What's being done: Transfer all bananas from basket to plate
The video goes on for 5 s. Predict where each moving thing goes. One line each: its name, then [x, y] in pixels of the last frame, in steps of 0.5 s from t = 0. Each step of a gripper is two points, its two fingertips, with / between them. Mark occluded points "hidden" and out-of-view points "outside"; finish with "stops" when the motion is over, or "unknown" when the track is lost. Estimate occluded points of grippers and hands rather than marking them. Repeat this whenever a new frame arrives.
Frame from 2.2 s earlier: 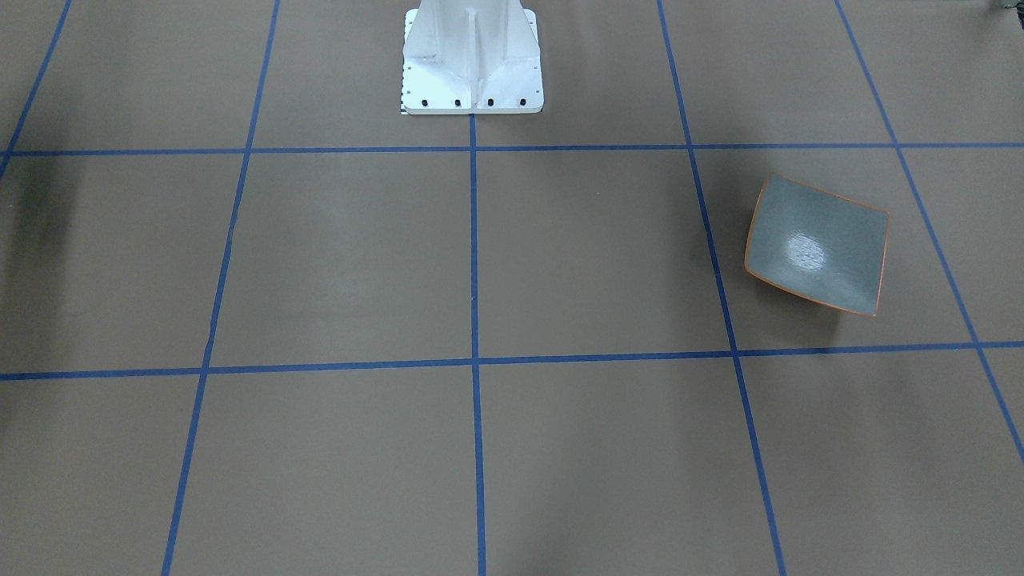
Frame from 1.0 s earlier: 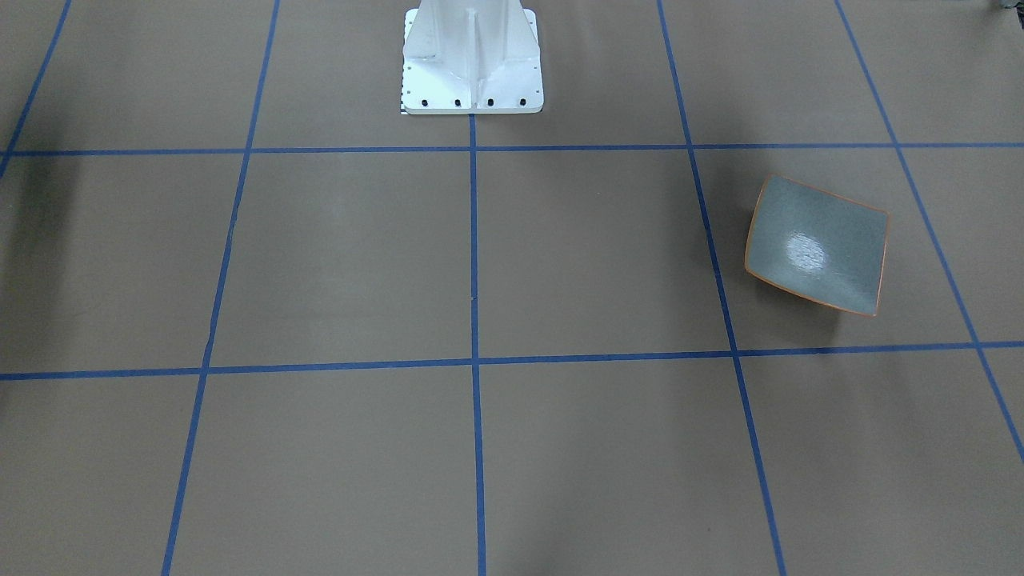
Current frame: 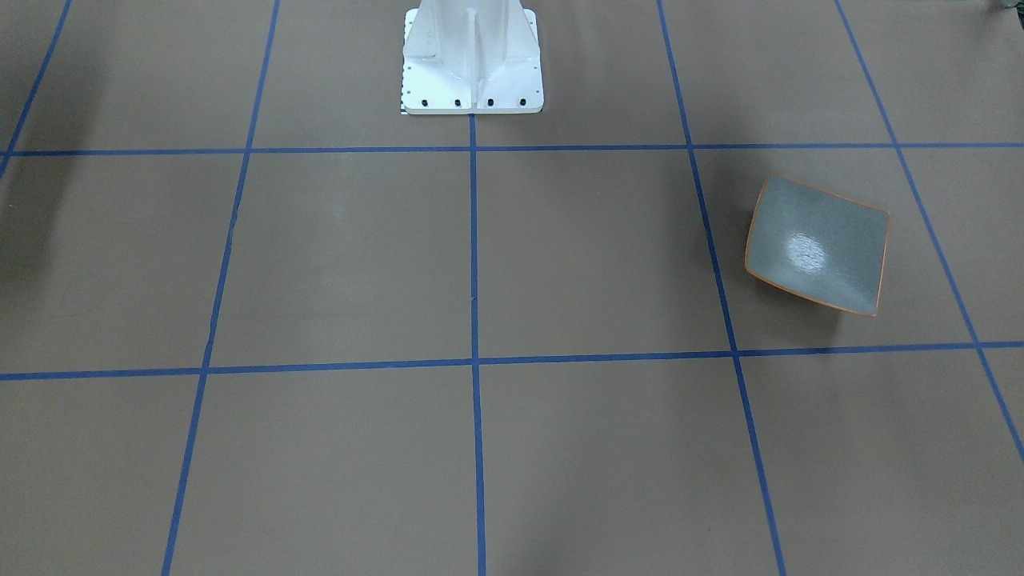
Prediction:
robot's left gripper: outside outside outside outside outside outside outside outside outside [1017, 254]/[969, 266] [788, 266]/[742, 286]
robot's right gripper: outside outside outside outside outside outside outside outside outside [45, 303]/[16, 302] [249, 281]/[224, 281]

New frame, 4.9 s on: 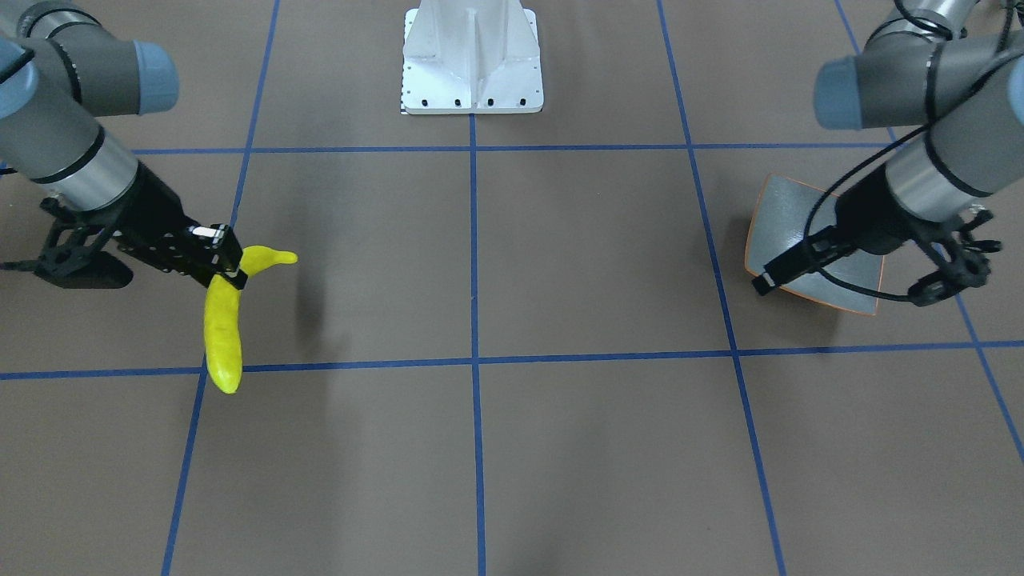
yellow banana: [229, 315] [284, 279] [340, 243] [374, 223] [390, 218] [401, 215] [403, 215] [405, 216] [449, 218] [501, 221] [640, 233]
robot's left gripper: [810, 268]/[764, 288] [654, 243]/[608, 265] [548, 225]/[496, 231] [502, 216]/[447, 214] [453, 215]/[396, 213] [433, 217]/[375, 216] [423, 219]/[372, 218] [408, 220]/[383, 221] [410, 221]/[387, 221] [497, 228]/[477, 228] [702, 265]/[683, 264]
robot's right gripper: [233, 286]/[207, 286] [334, 237]/[310, 238] [367, 205]/[343, 208] [388, 188]/[365, 192] [404, 180]/[380, 185] [407, 180]/[383, 186] [410, 180]/[386, 186] [411, 180]/[386, 186] [415, 164]/[364, 179] [355, 182]/[298, 193] [278, 227]/[222, 226]

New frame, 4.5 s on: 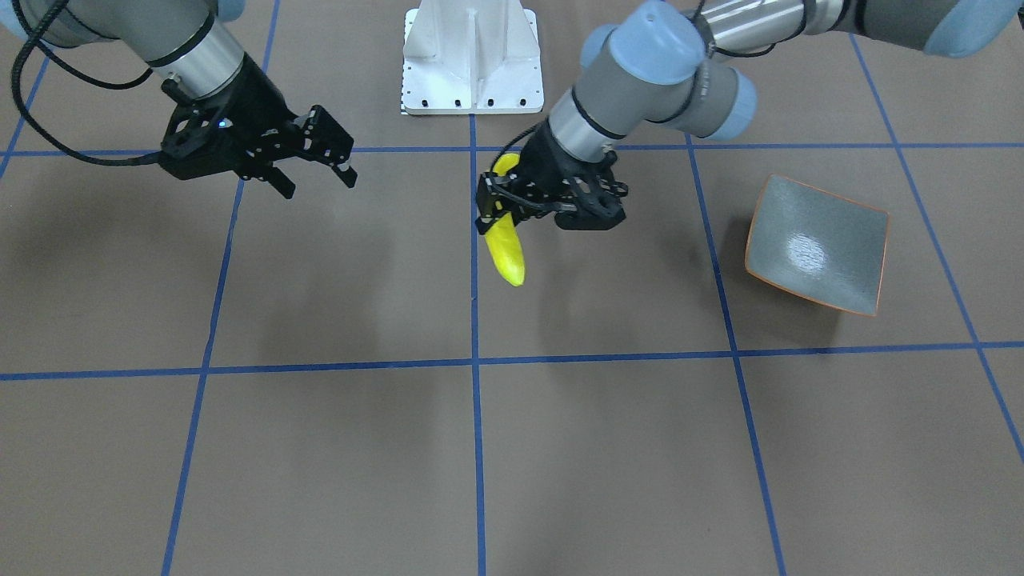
yellow banana: [504, 221] [648, 234] [793, 247] [850, 253] [829, 255] [810, 255] [816, 246] stops
robot's left gripper: [507, 230]/[487, 230] [714, 266]/[695, 265] [841, 264]/[821, 265] [843, 260]/[823, 264] [829, 260]/[809, 263] [832, 257]/[800, 261] [822, 240]/[777, 241] [819, 228]/[770, 227] stops
robot's right gripper: [350, 185]/[293, 195] [276, 229]/[220, 228] [261, 252]/[205, 247] [262, 254]/[206, 249] [260, 255]/[204, 249] [256, 256]/[200, 250] [191, 267]/[134, 259] [6, 246]/outside outside outside outside

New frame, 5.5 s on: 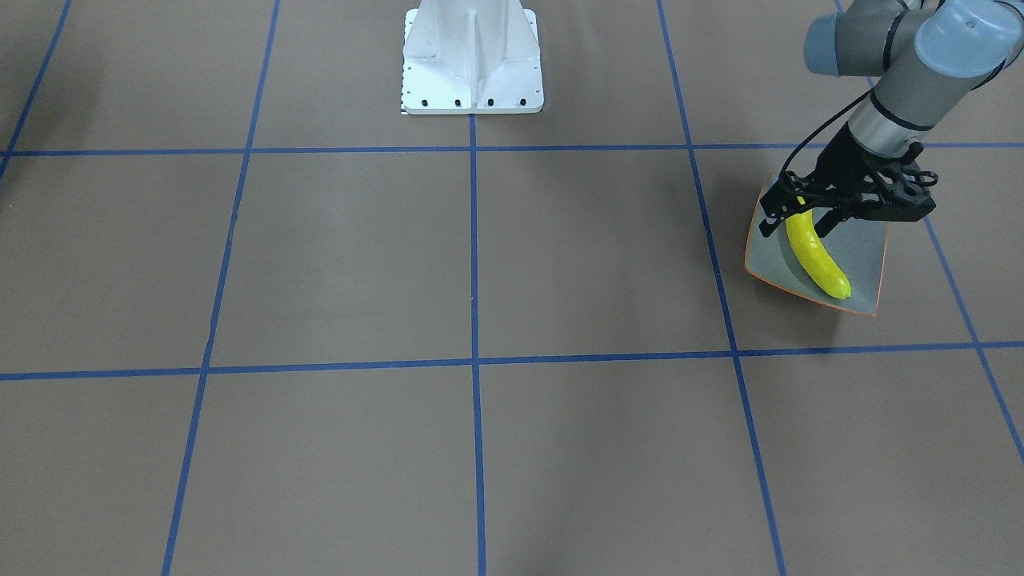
yellow banana: hidden hidden hidden hidden hidden hidden hidden hidden [261, 297] [310, 278] [359, 258]
robot's left gripper: [815, 234]/[764, 233] [814, 234]/[763, 232] [813, 233]/[762, 231] [806, 233]/[756, 232] [804, 235]/[754, 234] [777, 251]/[727, 252] [709, 286]/[661, 298] [616, 288]/[570, 310] [522, 274]/[476, 306] [460, 245]/[411, 277] [437, 242]/[388, 275]
robot's right gripper: outside outside outside outside outside outside outside [120, 300]/[100, 296] [256, 260]/[235, 260] [339, 230]/[315, 234] [377, 211]/[353, 217]

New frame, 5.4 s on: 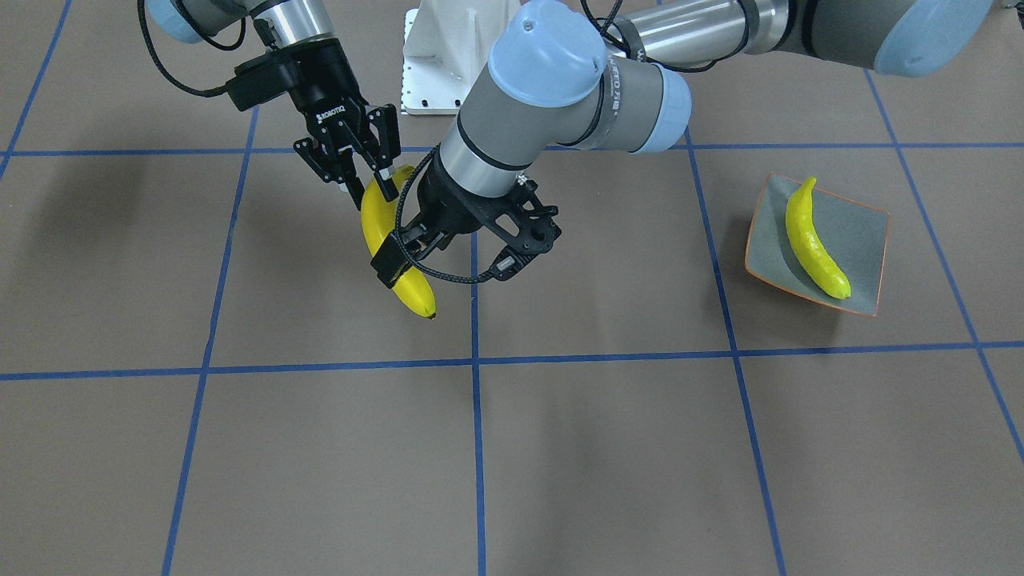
yellow banana: [394, 245] [398, 244] [402, 243] [406, 242] [409, 237] [417, 232] [519, 236] [621, 240] [733, 240] [780, 243] [807, 246]
robot's left gripper: [437, 246]/[388, 279] [433, 242]/[386, 273] [430, 240]/[386, 270] [420, 247]/[393, 265] [417, 242]/[396, 255] [422, 241]/[401, 254] [490, 252]/[470, 264] [615, 252]/[596, 261] [741, 252]/[720, 259] [810, 239]/[787, 248] [818, 240]/[796, 250]
robot's right gripper: [390, 204]/[366, 211] [401, 199]/[376, 207] [404, 198]/[379, 206] [405, 196]/[380, 205] [417, 186]/[377, 201] [420, 172]/[363, 195] [381, 169]/[326, 191] [291, 212]/[233, 226] [215, 270]/[152, 274] [177, 291]/[113, 291] [137, 297]/[70, 296]

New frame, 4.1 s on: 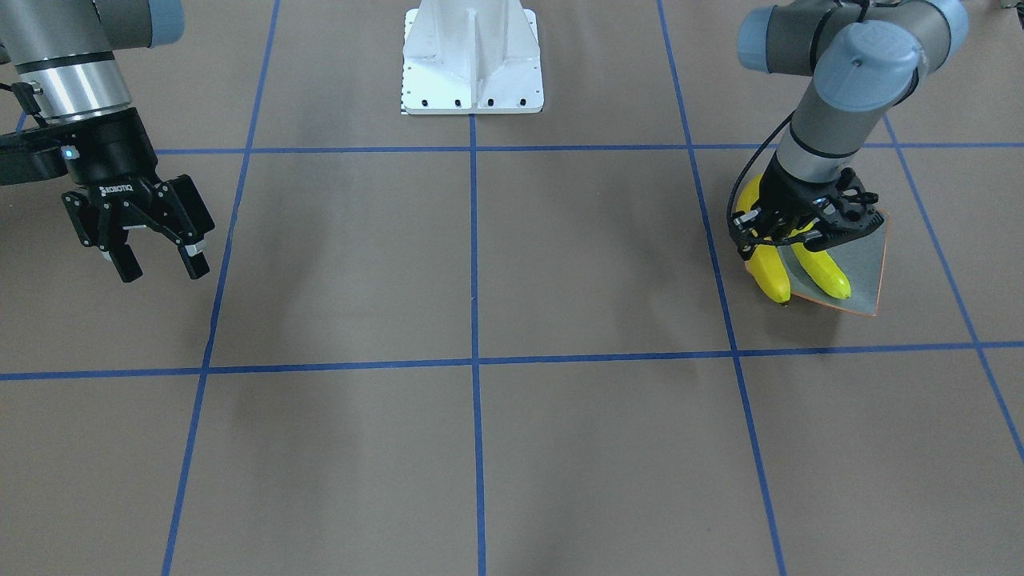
yellow banana: [760, 240] [787, 243] [811, 247] [810, 251] stops
robot's left gripper: [763, 249]/[741, 256] [814, 238]/[791, 248] [819, 242]/[796, 251] [813, 254]/[788, 265] [828, 248]/[769, 265] [791, 239]/[731, 248] [767, 233]/[708, 237] [758, 232]/[699, 237] stops
robot's right gripper: [201, 277]/[138, 279] [166, 293]/[102, 292] [135, 298]/[68, 297] [133, 297]/[66, 296] [123, 294]/[57, 294] [20, 277]/outside outside outside outside outside outside

